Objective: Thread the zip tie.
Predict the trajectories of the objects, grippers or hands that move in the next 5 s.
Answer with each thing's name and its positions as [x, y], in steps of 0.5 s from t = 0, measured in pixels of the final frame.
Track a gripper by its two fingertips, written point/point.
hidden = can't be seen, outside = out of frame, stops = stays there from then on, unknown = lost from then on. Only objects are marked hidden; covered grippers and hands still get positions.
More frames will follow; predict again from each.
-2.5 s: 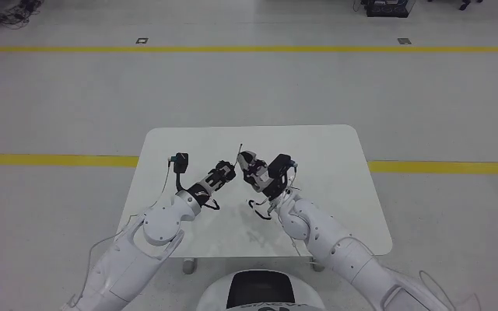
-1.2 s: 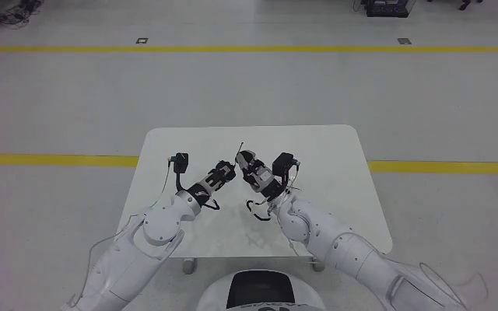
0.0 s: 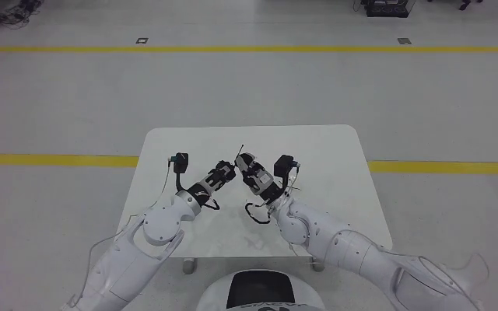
robot's right gripper: [237, 156]/[238, 155] [240, 154]/[240, 154] [239, 157]/[239, 157] [238, 157]/[238, 157] [236, 158]/[236, 158] [233, 160]/[234, 160] [236, 162]/[246, 154] [240, 170]/[262, 153] [240, 176]/[257, 159] [255, 173]/[266, 166] [270, 165]/[271, 170]

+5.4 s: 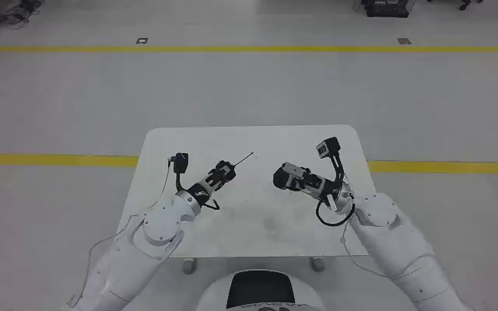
black zip tie: [241, 161] [241, 161] [243, 161] [246, 161] [245, 157] [243, 152] [243, 150] [243, 148] [244, 147] [247, 152] [249, 154]
black zip tie: [226, 172] [226, 172] [228, 171] [233, 171] [234, 168] [234, 164] [235, 162] [237, 161] [239, 160] [242, 164] [244, 166]
robot's left gripper: [231, 165]/[231, 165] [231, 165]/[231, 165] [232, 166]/[232, 166] [238, 166]/[238, 165] [240, 166]/[240, 166] [241, 163]/[240, 162] [242, 162]/[242, 161] [243, 160]/[243, 160] [244, 158]/[244, 157] [248, 163]/[247, 162] [251, 167]/[250, 166]
robot's right gripper: [286, 165]/[275, 176] [292, 180]/[273, 191] [288, 182]/[270, 195] [303, 174]/[269, 198] [300, 176]/[267, 206] [307, 167]/[267, 198] [300, 167]/[259, 198] [298, 166]/[255, 194] [298, 162]/[253, 188] [278, 165]/[254, 179] [270, 164]/[251, 177]

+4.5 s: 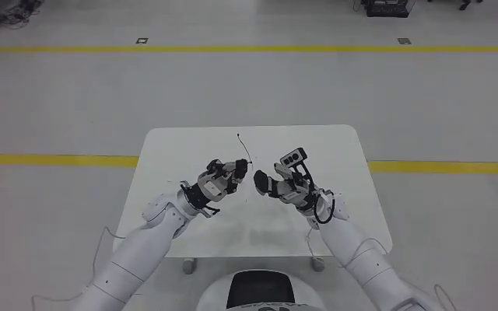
black zip tie: [247, 152] [249, 154] [251, 156] [250, 157] [249, 158] [249, 159] [250, 160] [253, 164] [256, 167] [258, 168] [259, 169]
robot's right gripper: [278, 165]/[254, 179] [270, 164]/[251, 177] [266, 167]/[253, 175] [262, 170]/[256, 174] [262, 170]/[258, 172] [261, 168]/[257, 170] [260, 169]/[259, 169] [262, 169]/[262, 169] stops

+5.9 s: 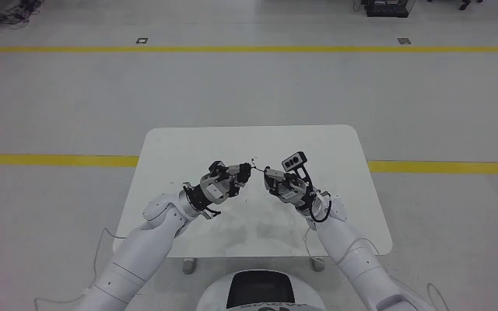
robot's right gripper: [265, 171]/[264, 171] [264, 171]/[263, 171] [263, 172]/[263, 172] [261, 172]/[261, 173] [259, 173]/[259, 173] [258, 173]/[258, 174] [256, 174]/[256, 174] [255, 175]/[255, 175] stops

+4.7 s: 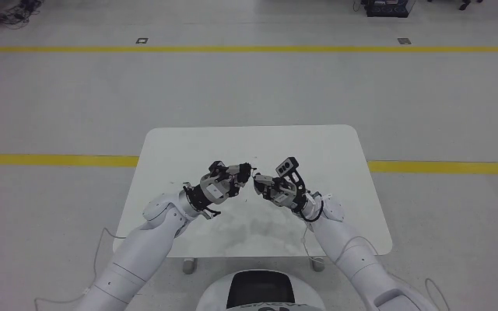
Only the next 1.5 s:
robot's right gripper: [254, 177]/[254, 177] [253, 178]/[253, 178] [260, 171]/[257, 174] [290, 153]/[260, 176]

